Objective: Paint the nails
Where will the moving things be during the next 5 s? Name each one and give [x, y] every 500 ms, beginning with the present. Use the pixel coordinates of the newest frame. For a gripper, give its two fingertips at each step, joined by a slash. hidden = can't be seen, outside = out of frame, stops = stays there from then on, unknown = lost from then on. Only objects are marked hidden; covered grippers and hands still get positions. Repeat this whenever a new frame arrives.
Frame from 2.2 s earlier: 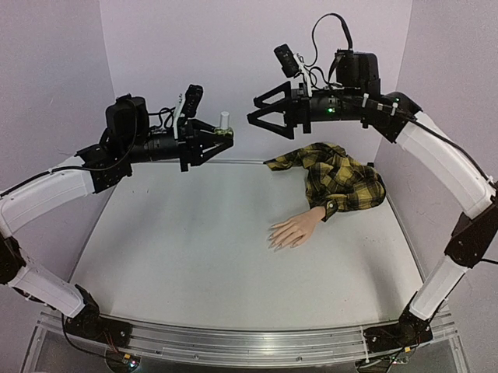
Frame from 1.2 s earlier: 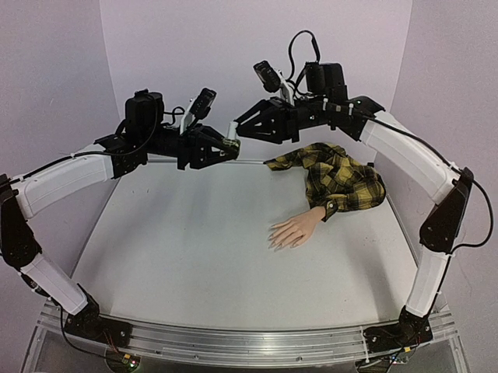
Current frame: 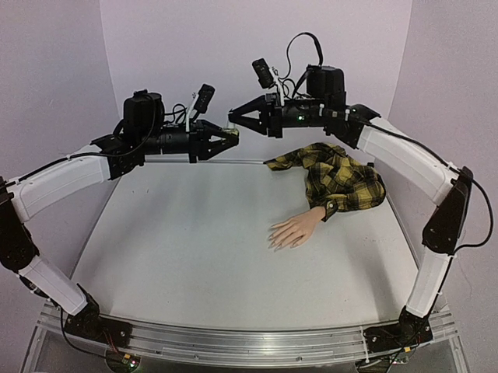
yellow nail polish bottle with white cap: [231, 127] [220, 120] [209, 113] [208, 118] [218, 138] [219, 142] [222, 140] [222, 138] [214, 131] stops
left gripper: [238, 141]/[234, 134] [228, 132]/[223, 126] [218, 123]/[211, 118] [216, 130]/[210, 123] [225, 154]/[222, 143] [225, 159]/[223, 147] [228, 156]/[225, 145] [228, 154]/[224, 143] [221, 142]/[214, 134] [220, 140]/[214, 132] [223, 144]/[219, 134]
right gripper: [230, 113]/[229, 118] [229, 113]/[227, 118] [229, 113]/[225, 118] [229, 118]/[227, 126] [229, 127]/[231, 142] [223, 127]/[224, 140] [220, 126]/[220, 135] [217, 125]/[218, 132] [218, 118]/[214, 122] [221, 114]/[216, 118] [224, 112]/[221, 118]

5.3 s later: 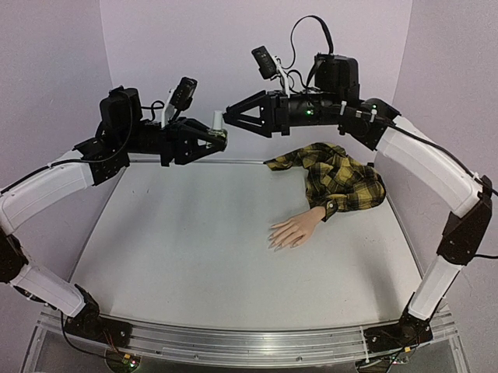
yellow nail polish bottle with white cap: [217, 130] [219, 132] [222, 134] [222, 134] [216, 133] [212, 134] [216, 137] [219, 147] [220, 146] [225, 138] [218, 132]
left gripper: [225, 146]/[222, 135] [227, 148]/[224, 137] [229, 150]/[226, 139] [229, 147]/[224, 138] [223, 142]/[214, 134] [219, 144]/[212, 136] [224, 151]/[220, 141] [226, 163]/[223, 152] [227, 162]/[223, 150] [233, 150]/[227, 142] [224, 141]/[216, 134]
right gripper: [226, 110]/[223, 118] [222, 113]/[220, 120] [217, 115]/[216, 121] [217, 115]/[215, 119] [221, 116]/[216, 118] [221, 118]/[217, 121] [219, 118]/[218, 123] [205, 133]/[207, 139] [206, 133]/[206, 138] [217, 126]/[215, 129] [225, 123]/[219, 127]

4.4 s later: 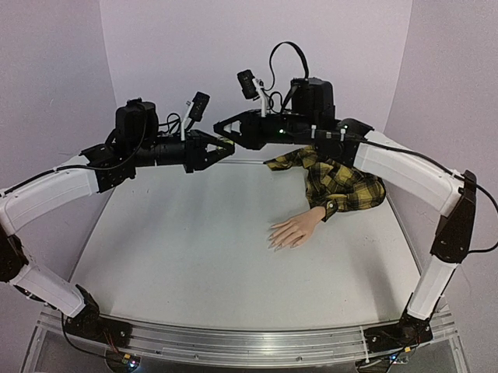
yellow nail polish bottle with white cap: [226, 138] [219, 133] [215, 142] [215, 155] [216, 155] [218, 153] [225, 142] [224, 143] [222, 145] [217, 156] [216, 160]
left gripper: [234, 152]/[229, 143] [225, 143]/[217, 135] [223, 156]/[218, 146] [220, 173]/[219, 161] [222, 174]/[220, 161] [223, 172]/[222, 159] [233, 156]/[228, 147] [232, 152]/[223, 143] [230, 157]/[225, 148] [224, 172]/[221, 161] [223, 178]/[220, 165]
right gripper: [216, 126]/[214, 129] [224, 123]/[218, 127] [237, 115]/[234, 119] [217, 128]/[220, 136] [210, 136]/[212, 142] [209, 137]/[212, 143] [220, 127]/[218, 131] [232, 126]/[225, 128] [226, 123]/[223, 127] [218, 133]/[218, 139] [212, 137]/[215, 144]

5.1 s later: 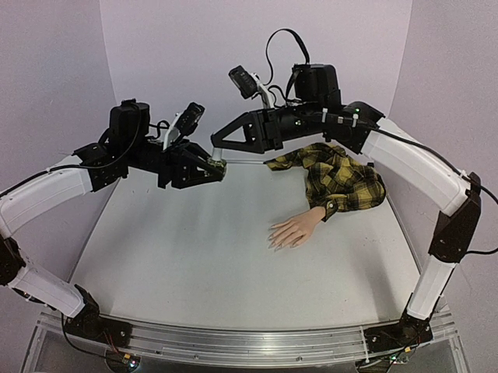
yellow nail polish bottle with white cap: [216, 160] [216, 155] [217, 149] hidden [203, 140] [220, 155] [230, 164] [230, 159] [234, 145] [230, 146] [228, 153]
left gripper: [223, 178]/[220, 166] [223, 172]/[220, 160] [222, 163]/[218, 153] [209, 149]/[199, 142] [209, 152]/[201, 144] [228, 171]/[223, 161] [236, 182]/[233, 170] [236, 178]/[233, 166] [242, 158]/[237, 150] [238, 157]/[232, 150] [236, 165]/[229, 157]
right gripper: [211, 138]/[214, 145] [210, 138]/[212, 144] [211, 132]/[210, 137] [205, 126]/[199, 130] [210, 133]/[204, 138] [223, 136]/[222, 142] [225, 144]/[229, 153] [223, 145]/[226, 153] [233, 136]/[232, 140] [243, 141]/[241, 145] [250, 149]/[246, 155]

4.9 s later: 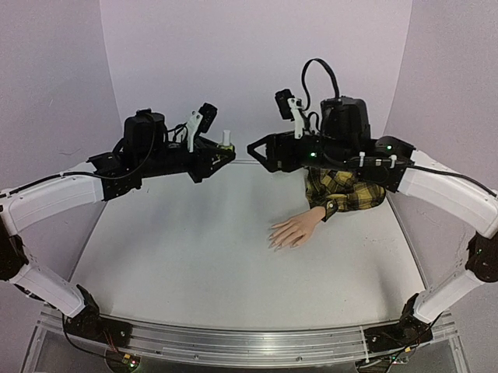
yellow nail polish bottle with white cap: [226, 146] [232, 177] [232, 179] [232, 186] [250, 201] [233, 271] [227, 288] [233, 298] stops
left gripper: [235, 157]/[228, 150] [238, 194]/[235, 182] [237, 197]/[234, 185] [237, 201]/[234, 190] [224, 200]/[223, 176] [172, 155]/[145, 138] [146, 140]/[112, 134] [148, 140]/[114, 135] [149, 140]/[116, 136] [147, 143]/[114, 140] [114, 140]/[86, 142]
right gripper: [251, 145]/[247, 150] [246, 162]/[242, 174] [236, 159]/[234, 167] [231, 170]/[231, 176] [247, 188]/[249, 193] [229, 261]/[227, 266] [223, 280]/[221, 285] [230, 291]/[227, 297] [234, 281]/[228, 294] [280, 207]/[270, 214] [370, 166]/[362, 188]

